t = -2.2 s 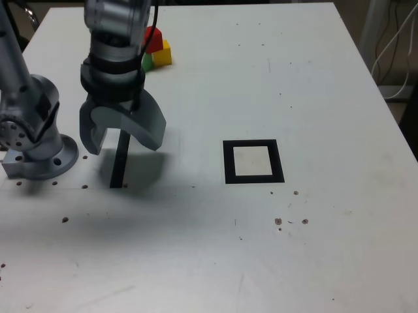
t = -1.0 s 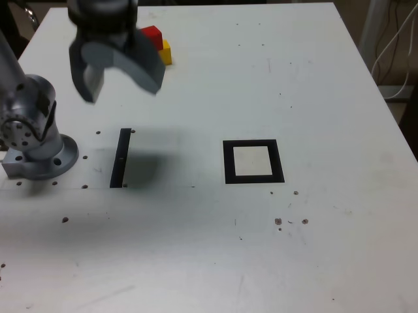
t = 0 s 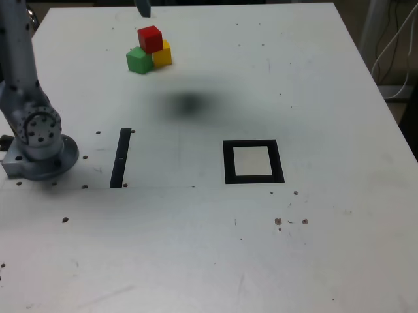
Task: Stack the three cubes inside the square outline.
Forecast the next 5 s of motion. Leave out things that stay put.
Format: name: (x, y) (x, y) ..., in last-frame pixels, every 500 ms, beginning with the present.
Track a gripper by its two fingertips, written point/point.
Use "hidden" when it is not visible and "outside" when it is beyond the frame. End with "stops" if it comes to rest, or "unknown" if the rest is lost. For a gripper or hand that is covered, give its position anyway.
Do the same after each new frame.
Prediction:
red cube: (150, 39) (150, 39) (150, 39) (150, 39) (153, 39) (159, 33) (179, 39) (220, 84) (243, 123) (249, 150) (251, 155)
gripper: (205, 13)/(151, 9) (172, 19)/(125, 13) (167, 44)/(125, 36) (162, 47)/(127, 42) (161, 50)/(137, 47) (162, 49)/(148, 47) (186, 36)/(170, 35) (224, 92)/(207, 89) (253, 138)/(236, 133) (255, 164)/(236, 158) (289, 176)/(237, 160)

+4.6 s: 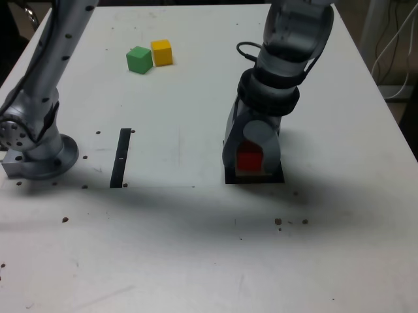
gripper: (257, 168)/(237, 162) (289, 173)/(236, 157) (267, 91)/(212, 75) (215, 45)/(170, 24) (206, 33)/(169, 14) (189, 32)/(155, 12) (182, 50)/(148, 29) (179, 59)/(147, 37) (176, 62)/(147, 39) (175, 67)/(151, 47) (173, 63)/(156, 50)

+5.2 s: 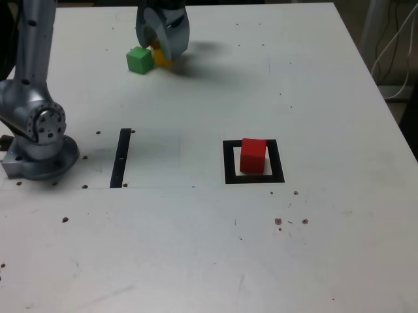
yellow cube: (161, 53) (163, 52) (181, 42) (202, 55) (223, 67) (239, 84) (247, 109) (252, 125) (252, 128) (253, 131) (253, 134)
gripper: (173, 62)/(156, 50) (174, 60)/(158, 48) (193, 53)/(177, 39) (218, 56)/(197, 43) (246, 70)/(226, 63) (258, 85)/(234, 79) (273, 116)/(249, 110) (263, 134)/(238, 127) (264, 140)/(234, 131) (272, 141)/(242, 133) (273, 139)/(239, 130)

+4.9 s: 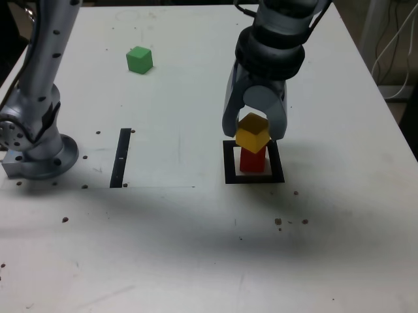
green cube: (139, 60) (139, 60) (139, 60) (139, 60) (139, 60) (139, 60) (139, 60) (142, 60) (146, 60) (150, 61) (177, 59)
gripper: (272, 138)/(239, 130) (282, 144)/(237, 132) (287, 135)/(230, 119) (254, 75)/(197, 66) (185, 44)/(133, 34) (158, 44)/(115, 44) (155, 62)/(114, 61) (155, 71)/(121, 70) (144, 68)/(131, 68) (150, 70)/(141, 71) (177, 69)/(170, 69)

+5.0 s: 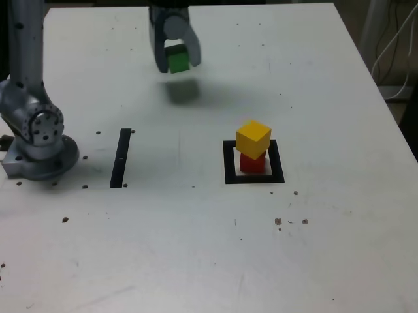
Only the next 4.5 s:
green cube: (177, 59) (219, 53) (238, 76) (252, 98) (252, 113) (254, 119) stops
gripper: (177, 69)/(170, 69) (218, 64)/(209, 64) (246, 81)/(237, 80) (251, 108)/(242, 106) (249, 123)/(238, 120) (282, 135)/(239, 126) (297, 135)/(237, 122) (263, 89)/(198, 79) (173, 103)/(111, 90) (140, 142)/(82, 126)

